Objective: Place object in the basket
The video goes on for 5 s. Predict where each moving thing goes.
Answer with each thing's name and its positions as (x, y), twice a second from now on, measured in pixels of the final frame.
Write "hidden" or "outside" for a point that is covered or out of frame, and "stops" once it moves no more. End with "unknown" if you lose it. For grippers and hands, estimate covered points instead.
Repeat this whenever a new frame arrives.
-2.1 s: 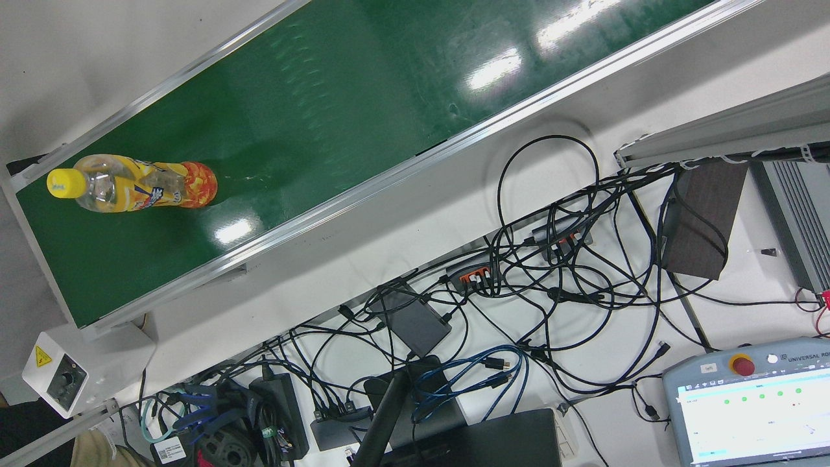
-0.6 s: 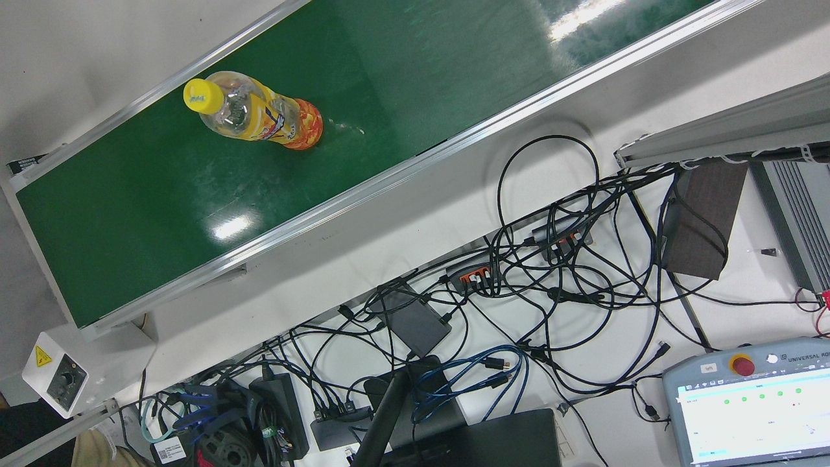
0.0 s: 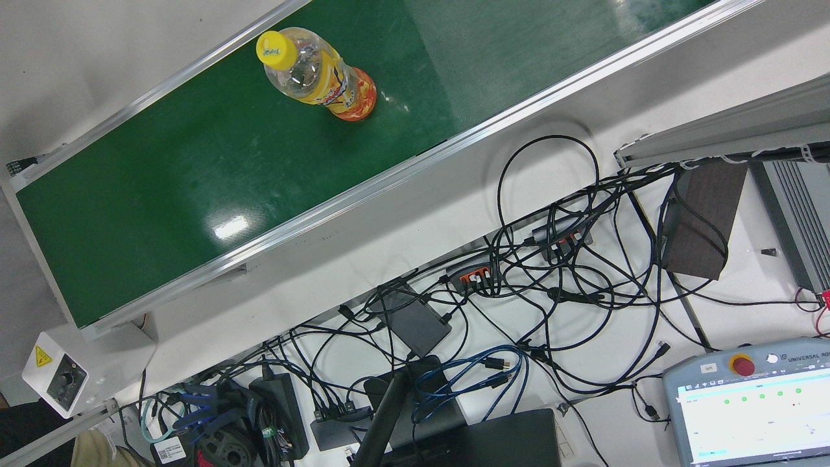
iced tea bottle with yellow cap: (318, 74) (372, 43) (424, 29) (476, 15) (528, 2) hidden hidden hidden hidden hidden hidden

